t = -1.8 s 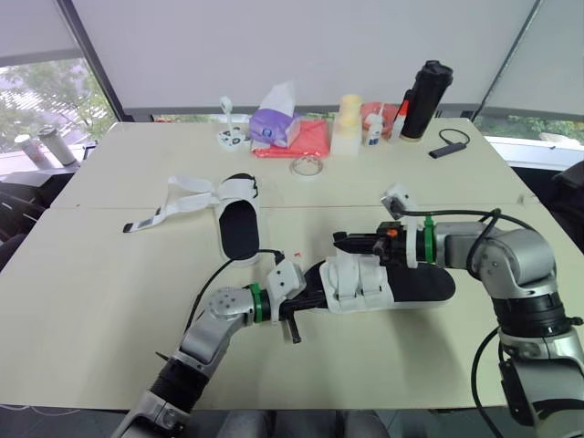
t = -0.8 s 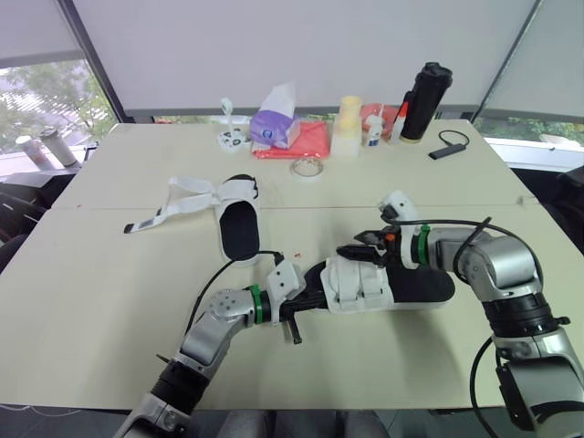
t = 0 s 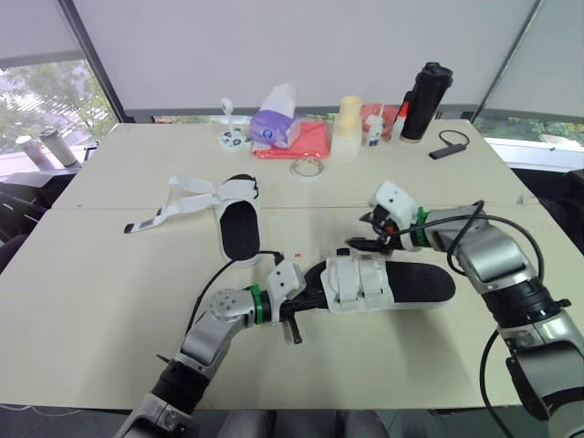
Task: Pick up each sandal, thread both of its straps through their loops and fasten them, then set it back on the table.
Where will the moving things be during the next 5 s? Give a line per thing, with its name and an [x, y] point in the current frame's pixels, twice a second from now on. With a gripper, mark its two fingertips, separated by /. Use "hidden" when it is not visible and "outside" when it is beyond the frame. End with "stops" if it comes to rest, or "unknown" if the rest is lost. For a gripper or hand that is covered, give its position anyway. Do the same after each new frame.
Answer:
white and black sandal: [377, 285] [370, 282] [364, 280] [360, 279] [357, 279] [363, 259] [385, 208] [399, 216] stops
white and black sandal: [232, 216] [226, 218] [221, 218] stops
left gripper: [339, 295]/[339, 299] [320, 292]/[320, 296] [296, 283]/[296, 286] [285, 263]/[285, 267] [281, 249]/[281, 253] [283, 248]/[283, 251] [288, 248]/[288, 251] [288, 246]/[288, 249] [289, 247]/[289, 250] [284, 238]/[284, 241] [264, 219]/[266, 227]
right gripper: [359, 219]/[345, 242] [391, 212]/[382, 244] [388, 228]/[385, 262] [353, 241]/[355, 265] [328, 255]/[332, 267] [336, 239]/[338, 243] [369, 171]/[368, 176] [389, 180]/[384, 185] [404, 178]/[383, 192] [387, 190]/[361, 216] [358, 203]/[335, 235]

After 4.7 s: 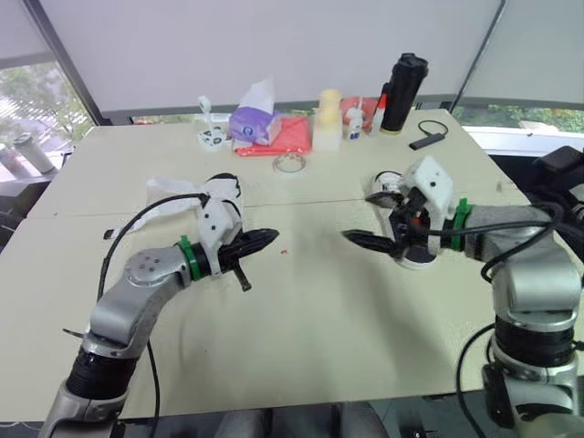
white and black sandal: [216, 217] [216, 217] [216, 217] [216, 217] [216, 217] [216, 217] [217, 216] [252, 231] [262, 251] [269, 251] [275, 257]
left gripper: [278, 231]/[278, 235] [251, 209]/[255, 220] [223, 188]/[231, 205] [202, 171]/[212, 193] [208, 175]/[216, 191] [215, 178]/[220, 188] [219, 179]/[222, 184] [266, 192]/[266, 197] [292, 224]/[291, 228] [297, 236]/[295, 240] [296, 243]/[294, 247]
right gripper: [365, 199]/[341, 233] [352, 206]/[330, 238] [339, 213]/[318, 243] [329, 219]/[308, 247] [330, 221]/[308, 248] [331, 222]/[308, 249] [332, 223]/[309, 249] [336, 223]/[313, 248] [343, 220]/[319, 246] [348, 219]/[322, 245] [349, 219]/[324, 246]

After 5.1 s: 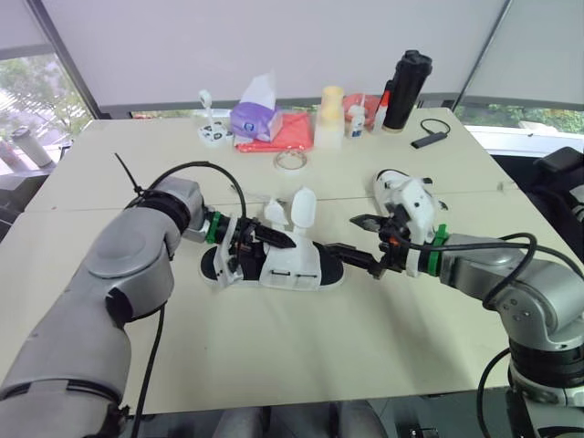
left gripper: [296, 245]/[294, 248] [267, 232]/[268, 245] [238, 219]/[242, 242] [234, 216]/[235, 223] [228, 193]/[242, 212] [231, 189]/[247, 211] [236, 190]/[252, 212] [237, 189]/[254, 211] [234, 186]/[253, 212] [245, 199]/[253, 213] [258, 203]/[258, 208]
right gripper: [349, 219]/[324, 246] [345, 222]/[321, 250] [340, 226]/[317, 254] [342, 233]/[321, 263] [335, 240]/[323, 260] [324, 253]/[323, 258] [314, 261]/[314, 265] [307, 264]/[307, 268] [303, 265]/[303, 269] stops

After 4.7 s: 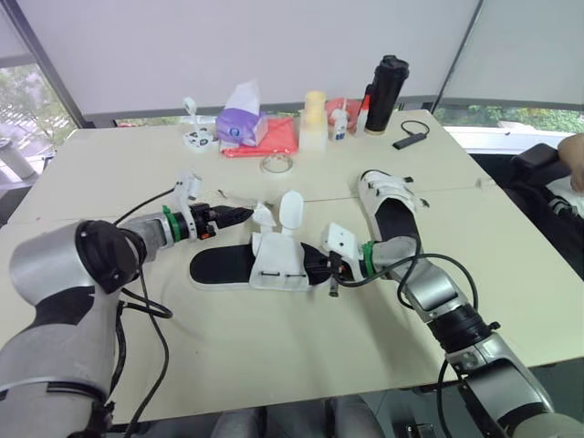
left gripper: [253, 210]/[253, 214] [262, 199]/[261, 204] [271, 189]/[269, 195] [271, 175]/[270, 181] [266, 159]/[266, 163] [265, 161]/[266, 165] [268, 176]/[269, 180] [263, 210]/[268, 226] [256, 248]/[265, 280] [249, 286]/[263, 334] [263, 293]/[268, 335]

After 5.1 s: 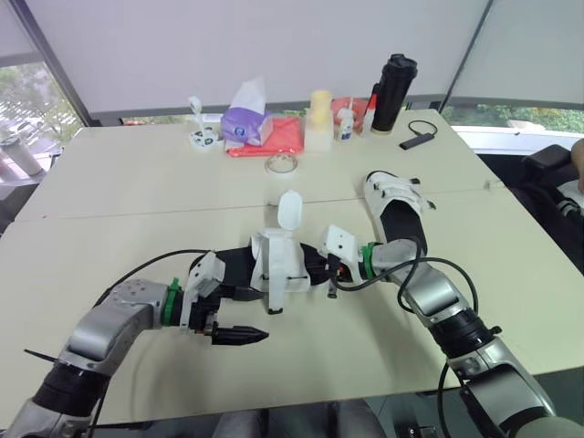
left gripper: [266, 295]/[269, 335] [280, 290]/[287, 325] [294, 285]/[304, 316] [290, 273]/[296, 294] [285, 262]/[288, 272] [281, 247]/[281, 250] [277, 228]/[277, 230] [275, 238]/[275, 241] stops

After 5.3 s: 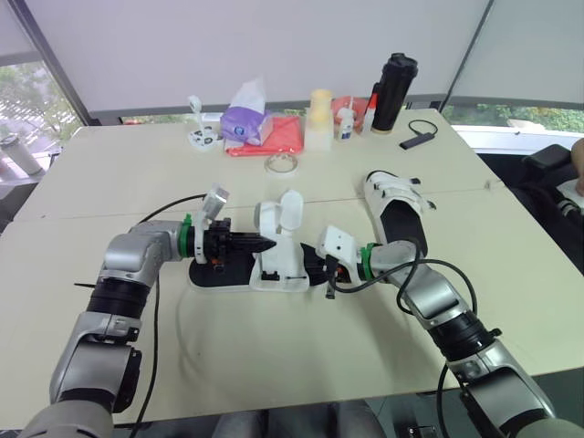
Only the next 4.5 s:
left gripper: [276, 242]/[276, 245] [276, 256]/[276, 259] [276, 271]/[276, 274] [263, 273]/[264, 286] [246, 271]/[249, 297] [258, 296]/[266, 320] [263, 293]/[273, 318] [271, 299]/[277, 314] [279, 304]/[280, 311] [270, 332]/[270, 336]

